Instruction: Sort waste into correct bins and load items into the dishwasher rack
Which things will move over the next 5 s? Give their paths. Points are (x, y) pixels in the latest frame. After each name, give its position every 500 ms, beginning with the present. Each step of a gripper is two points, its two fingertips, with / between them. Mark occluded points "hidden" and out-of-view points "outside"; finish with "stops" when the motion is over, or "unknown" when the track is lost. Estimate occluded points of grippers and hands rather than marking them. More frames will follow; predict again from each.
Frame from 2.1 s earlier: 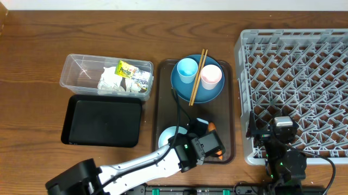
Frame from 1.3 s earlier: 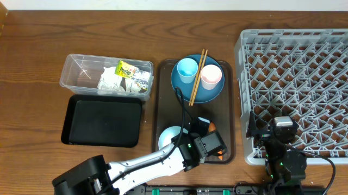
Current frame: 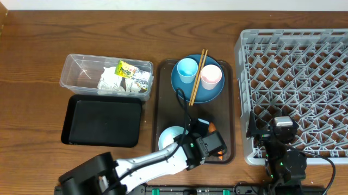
light blue bowl: (173, 141) (173, 140) (173, 138) (172, 136) (169, 132) (152, 122) (120, 111) (103, 110) (100, 107) (102, 106) (105, 107)
white rice: (173, 142) (173, 141) (172, 139) (172, 137) (171, 133) (170, 131) hidden hidden (97, 114) (98, 117) (100, 126)
robot's left gripper: (189, 145)/(198, 148) (189, 144)/(195, 146) (191, 144)/(193, 145) (190, 145)/(191, 146) (191, 143)/(192, 144) (174, 127)/(174, 127) (134, 105)/(134, 105) (109, 98)/(110, 98) (102, 96)/(102, 96) (101, 95)/(101, 94) (104, 101)/(104, 101)

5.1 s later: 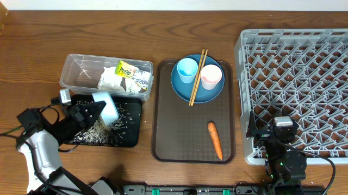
light blue bowl: (106, 108) (107, 109) (107, 110) (109, 112) (109, 111) (114, 113) (120, 113) (134, 117) (157, 121) (175, 132) (177, 133)
robot's left gripper: (103, 103)/(103, 103) (98, 103)/(98, 102) (101, 105)/(101, 105) (102, 106)/(102, 105) (103, 105)/(103, 104) (107, 106)/(107, 106) (115, 104)/(115, 104) (140, 115)/(141, 115) (171, 122)/(171, 122) (194, 138)/(194, 138) (196, 138)/(196, 138)

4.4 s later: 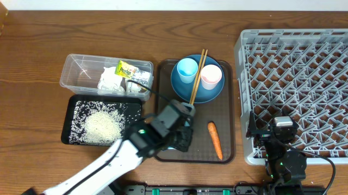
robot's left gripper: (190, 136)/(191, 137) (195, 139)/(196, 139) (192, 137)/(201, 140) (201, 126)/(211, 131) (216, 137)/(225, 140) (215, 141)/(223, 143) (212, 141)/(221, 142) (208, 140)/(216, 141) (211, 137)/(220, 138) (211, 136)/(216, 138) (217, 132)/(222, 134)

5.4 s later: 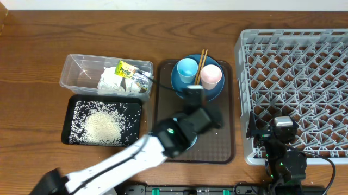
robot's left gripper: (198, 109)/(204, 109) (132, 101)/(137, 98) (105, 116)/(109, 112) (106, 124)/(110, 120) (107, 125)/(111, 121) (107, 126)/(111, 120) (106, 125)/(112, 119) (125, 105)/(130, 102) (154, 92)/(161, 90) (180, 101)/(189, 101) (176, 95)/(188, 95)

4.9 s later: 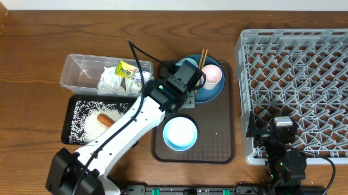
robot's left gripper: (177, 96)/(188, 96) (168, 104)/(180, 104) (165, 107)/(178, 108) (166, 105)/(179, 106) (165, 103)/(181, 104) (141, 93)/(159, 91) (132, 94)/(159, 88) stops
robot's right gripper: (251, 113)/(281, 110) (251, 113)/(281, 110) (251, 113)/(281, 110) (251, 113)/(281, 110) (251, 113)/(281, 110) (251, 113)/(281, 110) (251, 113)/(281, 110) (251, 113)/(281, 110) (251, 113)/(281, 110) (248, 112)/(277, 109) (254, 105)/(286, 100)

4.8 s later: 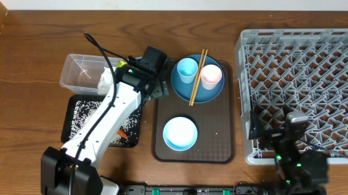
robot's left gripper: (132, 94)/(159, 88) (132, 94)/(159, 88) (132, 94)/(159, 88) (132, 94)/(159, 88) (132, 94)/(159, 88) (132, 94)/(159, 88) (132, 94)/(159, 88) (132, 94)/(159, 88) (132, 94)/(159, 88) (139, 86)/(165, 80) (172, 69)/(190, 66)
robot's right gripper: (252, 110)/(282, 106) (250, 91)/(281, 88) (243, 80)/(261, 81) (219, 75)/(234, 74) (217, 83)/(234, 81) (233, 97)/(253, 94) (222, 98)/(235, 96) (205, 94)/(215, 96) (211, 95)/(223, 96) (244, 109)/(259, 110) (254, 117)/(271, 118)

